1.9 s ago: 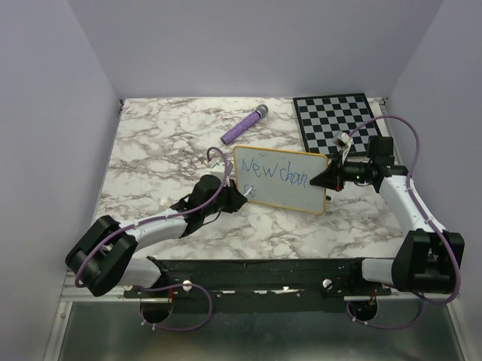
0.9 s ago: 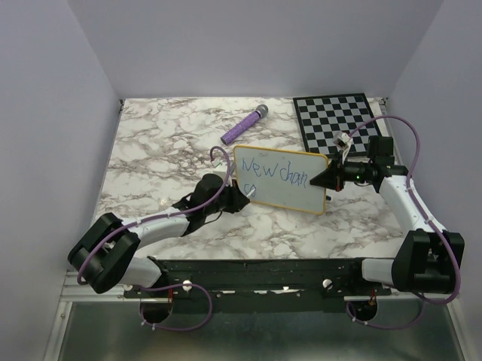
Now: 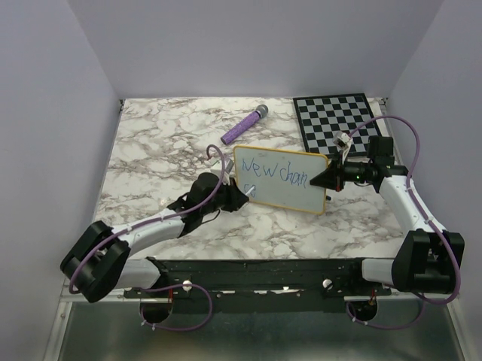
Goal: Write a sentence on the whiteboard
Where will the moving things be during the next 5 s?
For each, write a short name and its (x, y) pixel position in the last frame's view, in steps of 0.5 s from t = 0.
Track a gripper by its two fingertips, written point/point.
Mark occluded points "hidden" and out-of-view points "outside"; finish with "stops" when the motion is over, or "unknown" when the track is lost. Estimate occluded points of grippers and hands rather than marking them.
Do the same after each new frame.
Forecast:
white marker pen: (248, 194) (236, 179) (239, 194) (244, 203) (252, 205) (252, 205) (252, 205) (251, 205) stops
robot's left gripper: (247, 197)/(248, 197) (236, 183)/(237, 183) (237, 196)/(239, 197) (243, 207)/(244, 208) (253, 208)/(254, 209) (252, 208)/(253, 208) (252, 208)/(253, 209) (252, 208)/(253, 208) (251, 207)/(253, 207) (250, 207)/(251, 207) (246, 208)/(248, 208)

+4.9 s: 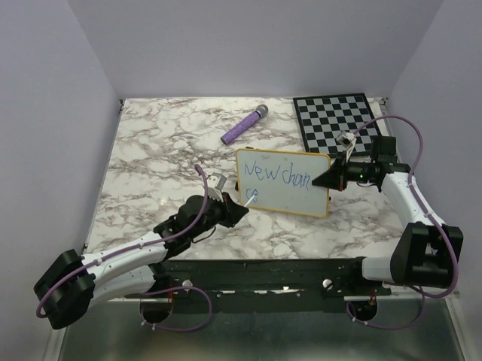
robot's left gripper: (247, 208)/(248, 208) (246, 209)/(247, 209) (245, 210)/(247, 210) (247, 210)/(248, 210) (254, 204)/(255, 205) (256, 204)/(257, 204) (256, 204)/(257, 204) (254, 202)/(255, 203) (252, 203)/(254, 204) (254, 205)/(255, 206) (256, 208)/(258, 209)

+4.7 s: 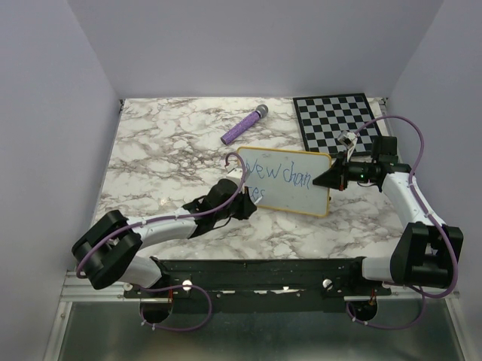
white marker pen: (255, 204) (258, 207) (255, 208) (252, 200) (252, 199) (254, 206) (258, 208) (264, 214) (271, 208) stops
robot's left gripper: (255, 207)/(256, 207) (257, 210)/(258, 210) (254, 210)/(255, 211) (255, 203)/(256, 203) (249, 202)/(250, 203) (254, 210)/(255, 210) (259, 212)/(260, 212) (264, 217)/(265, 217) (271, 211)/(272, 211) stops

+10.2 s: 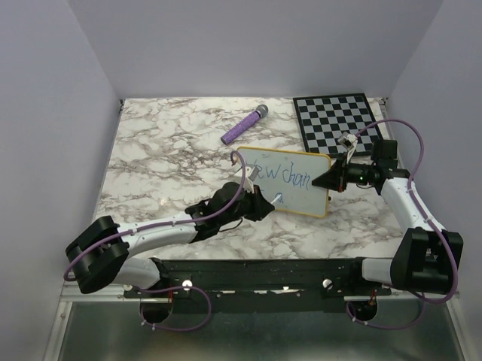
white marker pen: (273, 202) (273, 203) (273, 206) (277, 203) (279, 204) (279, 207) (280, 208) (282, 205) stops
robot's left gripper: (273, 206)/(274, 206) (272, 207)/(273, 207) (272, 210)/(274, 210) (276, 205)/(278, 206) (278, 206)/(279, 206) (278, 210)/(279, 211) (279, 210)/(280, 211) (282, 206)/(283, 207) stops

